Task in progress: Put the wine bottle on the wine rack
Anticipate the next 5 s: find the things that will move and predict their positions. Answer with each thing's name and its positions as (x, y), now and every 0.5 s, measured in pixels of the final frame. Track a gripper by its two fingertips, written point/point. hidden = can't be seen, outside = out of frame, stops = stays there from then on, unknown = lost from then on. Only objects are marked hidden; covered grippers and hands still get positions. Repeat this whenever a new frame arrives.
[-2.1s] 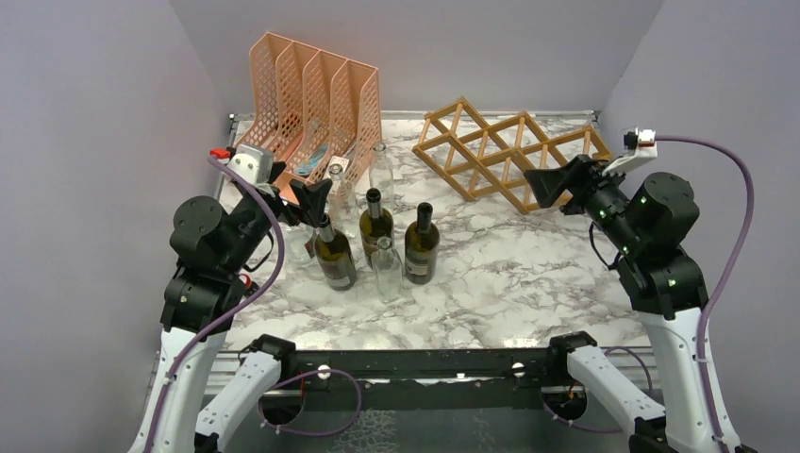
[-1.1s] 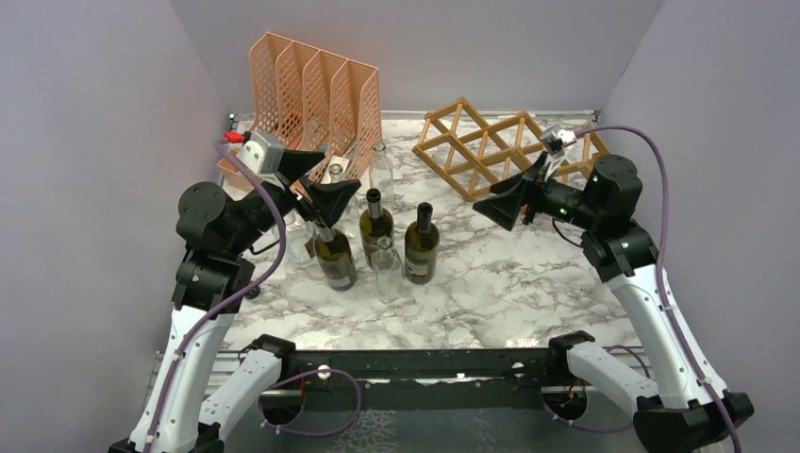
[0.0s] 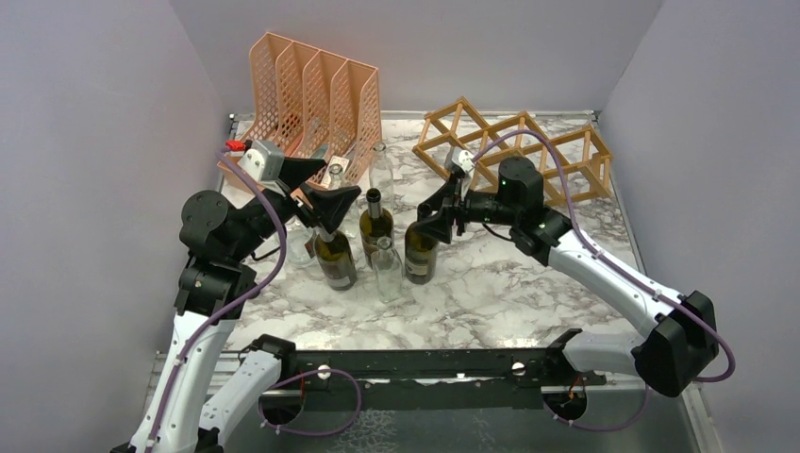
green wine bottle with black neck: (421, 249) (424, 255) (439, 233) (476, 225) (484, 224) (485, 226) (495, 209) (497, 190) (486, 179) (481, 181) (478, 183)
robot's left gripper: (326, 160)/(359, 185) (351, 161)/(377, 187) (411, 176)/(430, 206) (452, 192)/(471, 229) (473, 209)/(486, 248) (482, 212)/(493, 251) (487, 203)/(496, 238) (500, 168)/(504, 204) (501, 162)/(495, 186) (502, 177)/(490, 194) (500, 181)/(486, 198)
robot's right gripper: (413, 228)/(418, 209) (421, 230)/(424, 220) (446, 206)/(453, 196) (487, 191)/(496, 184) (495, 189)/(504, 182) (493, 195)/(501, 187) (510, 199)/(530, 180) (597, 210)/(618, 193) (520, 223)/(548, 218) (498, 244)/(519, 240) (485, 248)/(501, 245)

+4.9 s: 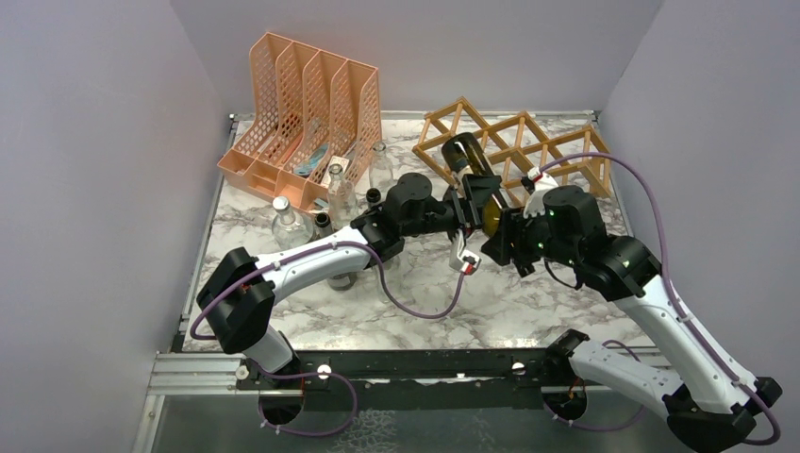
green wine bottle with black neck: (478, 183) (478, 183) (519, 169) (510, 198) (475, 225) (478, 220) (476, 213) (475, 200) (476, 183) (465, 168) (456, 160)
wooden lattice wine rack: (512, 156) (512, 156) (512, 156) (512, 156) (512, 156) (512, 156) (513, 156) (515, 156) (519, 155) (501, 143) (493, 138)
robot's left gripper: (501, 181)/(488, 197) (498, 180)/(484, 198) (498, 164)/(486, 188) (458, 114)/(481, 163) (409, 135)/(445, 175) (373, 152)/(414, 181) (375, 155)/(415, 184) (368, 154)/(409, 183) stops
robot's right gripper: (484, 247)/(503, 242) (487, 250)/(497, 248) (508, 233)/(519, 233) (505, 249)/(516, 250) (481, 276)/(490, 276) (475, 269)/(485, 269) (469, 257)/(479, 259) (461, 240)/(470, 243) (464, 219)/(473, 223) (460, 208)/(469, 209) (452, 201)/(461, 202)

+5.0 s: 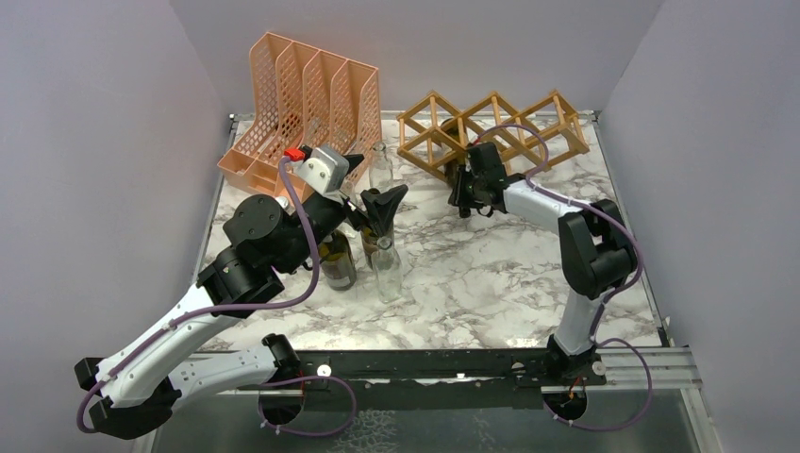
green wine bottle with brown label: (376, 233) (376, 233) (376, 233) (376, 233) (376, 233) (378, 236) (400, 233) (438, 235) (470, 244) (472, 249) (467, 256)
robot's left gripper: (365, 156)/(406, 186) (365, 156)/(406, 186) (351, 155)/(395, 180) (318, 150)/(366, 169) (311, 151)/(360, 168) (311, 151)/(360, 168) (315, 152)/(364, 170) (364, 168)/(405, 193) (424, 203)/(451, 236) (457, 223)/(472, 260) (471, 240)/(476, 280)
robot's right gripper: (452, 201)/(460, 202) (442, 184)/(467, 187) (443, 186)/(465, 183) (388, 205)/(401, 185) (366, 211)/(373, 193) (368, 209)/(371, 199) (387, 209)/(392, 199) (440, 204)/(448, 196) (481, 205)/(491, 198) (489, 211)/(498, 204) (481, 226)/(487, 215)

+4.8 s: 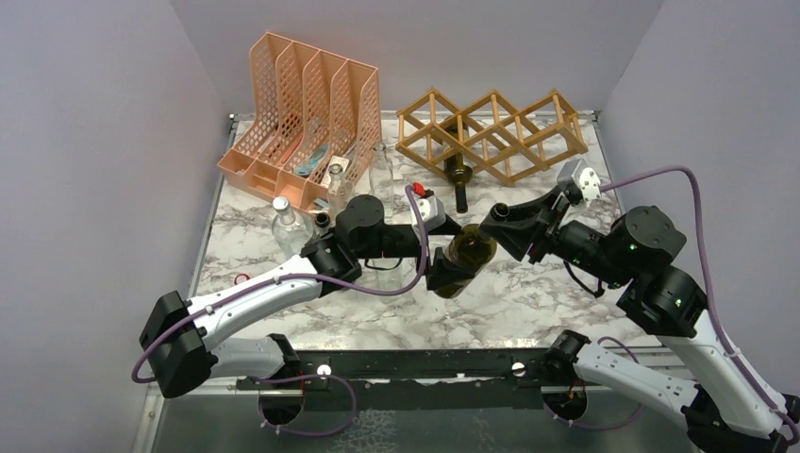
green wine bottle with brown label: (466, 257) (467, 255) (471, 242) (473, 214) (473, 193) (471, 190) (468, 189) (485, 176) (506, 160) (504, 161) (498, 180)
robot's left gripper: (467, 233)/(475, 273) (475, 244)/(476, 285) (477, 235)/(480, 273) (470, 194)/(475, 231) (489, 168)/(481, 196) (491, 177)/(475, 196) (492, 179)/(474, 197) (495, 168)/(477, 194) (491, 129)/(489, 169) (425, 80)/(469, 110) (403, 110)/(449, 130)
robot's right gripper: (483, 222)/(490, 212) (484, 233)/(488, 220) (490, 239)/(501, 210) (528, 217)/(549, 189) (511, 215)/(536, 205) (495, 245)/(518, 237) (480, 249)/(490, 246) (487, 243)/(498, 240) (514, 223)/(526, 222) (496, 227)/(508, 226) (498, 238)/(509, 237)

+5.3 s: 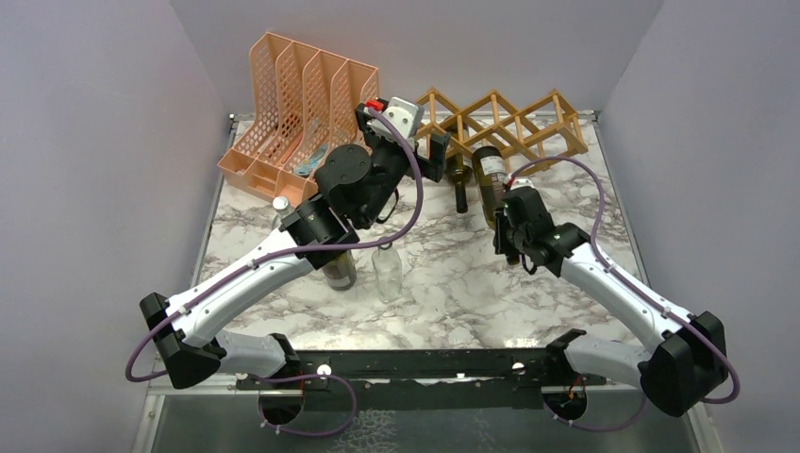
green wine bottle with brown label: (494, 191) (494, 187) (495, 179) (494, 165) (488, 147) (488, 139) (488, 134) stops
robot's left gripper: (403, 114)/(448, 133) (404, 115)/(449, 135) (403, 115)/(448, 135) (404, 116)/(449, 136) (396, 115)/(442, 136) (396, 115)/(442, 135) (396, 116)/(441, 137) (396, 117)/(442, 138) (385, 132)/(430, 154) (333, 119)/(384, 137) (304, 117)/(357, 128)
robot's right gripper: (498, 241)/(509, 240) (496, 236)/(507, 235) (498, 228)/(509, 227) (495, 211)/(505, 211) (489, 188)/(499, 188) (487, 178)/(496, 177) (482, 166)/(499, 165) (484, 150)/(510, 149) (470, 151)/(495, 147) (381, 205)/(396, 185) (327, 240)/(336, 214)

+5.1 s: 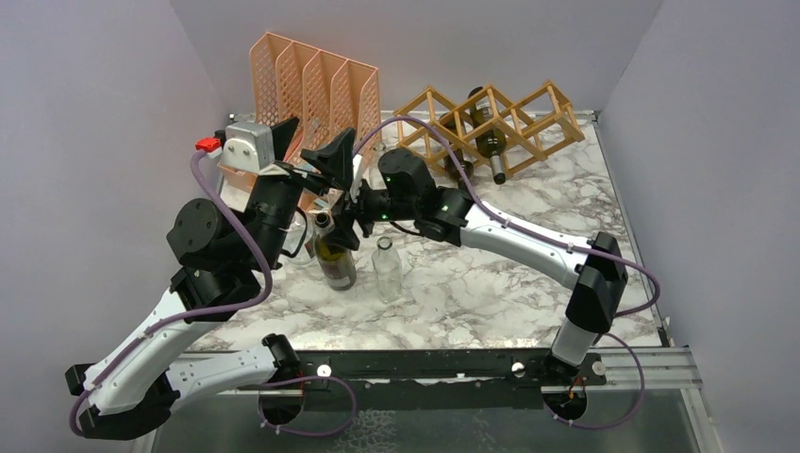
green wine bottle with silver neck: (334, 257) (335, 254) (354, 237) (400, 231) (448, 234) (467, 233) (474, 225) (479, 218) (475, 209) (468, 187) (464, 173)
robot's left gripper: (301, 117)/(354, 128) (300, 117)/(353, 127) (307, 117)/(360, 128) (326, 127)/(378, 141) (395, 163)/(433, 192) (450, 202)/(471, 239) (465, 214)/(481, 251) (475, 211)/(486, 246) (465, 185)/(474, 221) (477, 151)/(472, 182) (474, 147)/(462, 170)
robot's right gripper: (321, 241)/(330, 214) (314, 230)/(317, 219) (339, 213)/(346, 203) (384, 201)/(393, 192) (459, 195)/(471, 190) (481, 194)/(494, 191) (493, 186)/(505, 183) (502, 184)/(513, 181) (516, 198)/(544, 185) (520, 203)/(549, 188) (497, 242)/(527, 229)

